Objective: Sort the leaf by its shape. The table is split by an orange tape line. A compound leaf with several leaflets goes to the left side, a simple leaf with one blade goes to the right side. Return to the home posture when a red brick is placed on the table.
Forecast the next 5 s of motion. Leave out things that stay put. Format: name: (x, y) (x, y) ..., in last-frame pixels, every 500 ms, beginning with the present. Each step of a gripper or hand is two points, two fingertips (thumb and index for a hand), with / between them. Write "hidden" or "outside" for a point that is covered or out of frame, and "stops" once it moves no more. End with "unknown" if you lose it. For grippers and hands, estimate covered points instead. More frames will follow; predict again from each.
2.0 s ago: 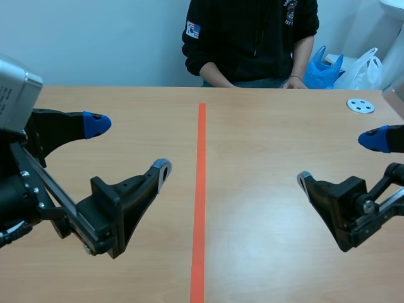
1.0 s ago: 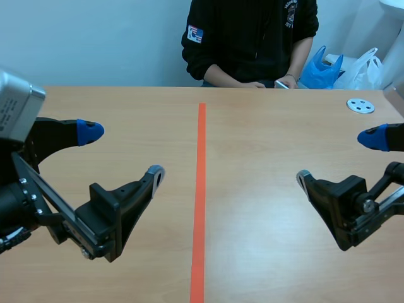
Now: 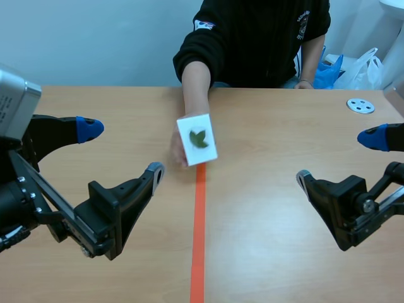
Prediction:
white card with broad three-pointed leaf: (197, 140) (199, 164) (201, 184) (201, 184) (201, 184) (201, 184) (201, 184) (201, 184) (201, 184) (196, 181) (173, 165)
hand on the left: (201, 146)/(186, 165) (213, 126)/(192, 140) (223, 104)/(202, 114) (227, 86)/(221, 93) (238, 87)/(230, 93) stops
hand on the right: (295, 88)/(302, 93) (294, 88)/(301, 93) (296, 86)/(303, 91) (310, 84)/(319, 89) (330, 89)/(339, 93) (344, 91)/(353, 93) (342, 91)/(351, 93) (333, 94)/(341, 98) (327, 96)/(335, 100) (330, 96)/(337, 100) (336, 95)/(344, 100)
robot's left gripper: (98, 129)/(152, 161) (97, 125)/(152, 158) (93, 147)/(145, 177) (86, 145)/(126, 172) (126, 173)/(156, 202) (158, 172)/(189, 197) (180, 169)/(212, 192) (191, 167)/(224, 189) (198, 173)/(221, 191) (198, 181)/(208, 190) (203, 183)/(205, 184)

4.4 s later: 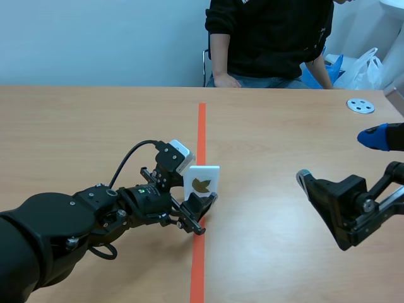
white card with broad three-pointed leaf: (201, 184) (178, 168) (155, 152) (83, 141) (1, 177) (1, 205) (1, 202) (1, 201) (1, 201) hidden hidden
white card with star-shaped leaf: hidden hidden hidden hidden hidden hidden (340, 77) (322, 71) (313, 70) (308, 70) (216, 132)
hand on the left: (241, 87)/(234, 93) (240, 87)/(233, 93) (239, 86)/(233, 92) (235, 86)/(230, 91) (237, 86)/(231, 92) (239, 86)/(232, 92) (252, 86)/(246, 90) (297, 72)/(295, 79) (310, 72)/(308, 78) (305, 75)/(303, 81) (225, 135)/(205, 143)
hand on the right: (328, 96)/(336, 100) (335, 95)/(343, 100) (342, 95)/(350, 99) (352, 93)/(362, 97) (341, 98)/(348, 102) (336, 98)/(343, 102) (339, 72)/(345, 76) (319, 61)/(324, 63) (312, 61)/(320, 67) (311, 60)/(323, 71) (297, 83)/(305, 89)
robot's left gripper: (196, 180)/(211, 191) (203, 183)/(205, 184) (201, 173)/(202, 174) (82, 143)/(83, 143) outside outside outside/(8, 193) outside/(46, 118) (47, 107)/(99, 142) (90, 140)/(140, 175) (90, 136)/(140, 170)
robot's right gripper: (302, 179)/(358, 142) (302, 179)/(358, 142) (302, 179)/(358, 142) (302, 179)/(358, 142) (302, 179)/(358, 142) (302, 179)/(358, 142) (302, 174)/(358, 137) (302, 174)/(359, 137) (301, 173)/(358, 136) (299, 170)/(357, 135) (299, 170)/(357, 135)

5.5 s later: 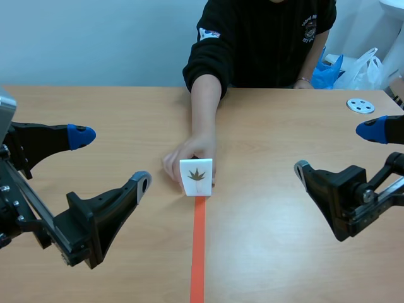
white card with star-shaped leaf: (196, 177) (196, 177) (196, 177) (196, 177) (196, 177) (197, 178) (193, 176) (170, 164) (148, 152) (58, 166) (40, 173)
hand on the left: (213, 183)/(184, 187) (224, 97)/(209, 100) (228, 87)/(219, 93) (235, 87)/(228, 94) (233, 88)/(226, 95) stops
hand on the right: (294, 88)/(301, 93) (299, 88)/(307, 92) (315, 86)/(321, 90) (314, 88)/(320, 91) (338, 80)/(347, 76) (350, 82)/(359, 80) (338, 88)/(347, 88) outside outside outside outside
robot's left gripper: (89, 136)/(140, 171) (90, 140)/(137, 173) (126, 172)/(160, 197) (164, 167)/(197, 189) (182, 168)/(217, 188) (189, 168)/(221, 187) (201, 172)/(205, 175) (202, 171)/(204, 172) (154, 146)/(156, 147) (49, 160)/(51, 160) (29, 171)/(31, 171)

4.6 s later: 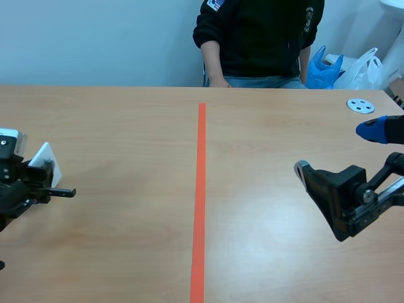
white card with star-shaped leaf: (44, 168) (40, 174) (35, 179) stops
large white card with deeply lobed leaf: hidden hidden hidden (339, 85) (315, 66) (279, 84) (243, 102) (203, 163) (200, 167) stops
hand on the left: (231, 88)/(224, 95) (231, 88)/(224, 95) (232, 88)/(225, 95) (234, 88)/(227, 95) (287, 83)/(282, 87) (257, 99)/(248, 106) (227, 115)/(215, 126) (214, 169)/(175, 172) (234, 152)/(178, 155) (228, 88)/(220, 95) (228, 88)/(221, 95)
hand on the right: outside outside (308, 92)/(314, 96) (336, 80)/(342, 74) (320, 61)/(330, 66) (315, 76)/(323, 80) (309, 91)/(316, 95) outside outside (301, 88)/(308, 92) (309, 81)/(313, 85)
robot's left gripper: (40, 162)/(43, 163) (29, 171)/(31, 171) (8, 170)/(48, 171) (3, 131)/(58, 136) (28, 63)/(94, 89) (57, 97)/(114, 127) (57, 108)/(112, 136) (63, 125)/(116, 154) stops
robot's right gripper: (300, 170)/(357, 135) (300, 170)/(357, 135) (300, 170)/(357, 135) (300, 170)/(357, 135) (300, 170)/(357, 135) (299, 165)/(357, 130) (298, 159)/(356, 124) (297, 157)/(356, 122) (299, 162)/(358, 125) (318, 189)/(359, 158) (271, 175)/(304, 147)

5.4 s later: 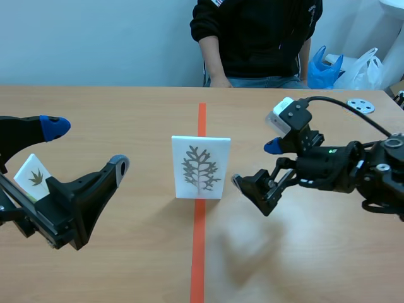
large white card with deeply lobed leaf: (200, 167) (200, 167) (193, 169) (190, 170) (205, 155) (281, 134) (393, 156) hidden hidden hidden hidden
hand on the right: outside outside outside (307, 87)/(315, 92) (304, 86)/(311, 91) (303, 85)/(310, 91) (303, 85)/(311, 91) (304, 86)/(312, 91) (305, 86)/(312, 91) (310, 86)/(317, 91) (325, 85)/(332, 89)
robot's right gripper: (233, 182)/(262, 154) (190, 199)/(218, 168) (177, 199)/(205, 171) (191, 185)/(194, 182) (200, 173)/(203, 171) (268, 139)/(272, 138) outside outside outside outside outside

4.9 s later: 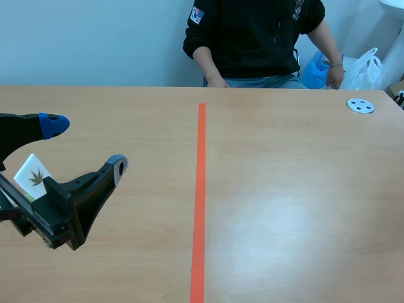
white card with round leaf: hidden hidden hidden (266, 93) (200, 158) (198, 189) stops
hand on the left: (229, 88)/(222, 95) (246, 87)/(241, 93) (263, 85)/(259, 91) (264, 96)/(257, 101) (212, 158)/(185, 171) (223, 182)/(167, 187) (228, 106)/(208, 111) (227, 87)/(219, 94) (226, 88)/(218, 95) (236, 88)/(229, 94) (248, 87)/(242, 92)
hand on the right: (328, 86)/(335, 89) (317, 82)/(321, 87) (306, 79)/(307, 85) (298, 80)/(299, 87) outside outside (303, 93)/(310, 98) (313, 89)/(321, 92) (326, 84)/(334, 84) (314, 80)/(320, 82) (296, 77)/(300, 81)
robot's left gripper: (62, 123)/(115, 154) (62, 123)/(115, 154) (60, 116)/(113, 147) (60, 116)/(113, 147) (60, 116)/(113, 147) (60, 116)/(113, 147) (56, 137)/(106, 164) (61, 179)/(102, 198) (128, 187)/(163, 209) (175, 174)/(208, 198) (193, 172)/(226, 196)
robot's right gripper: outside outside (342, 112)/outside (300, 135)/(359, 104) stops

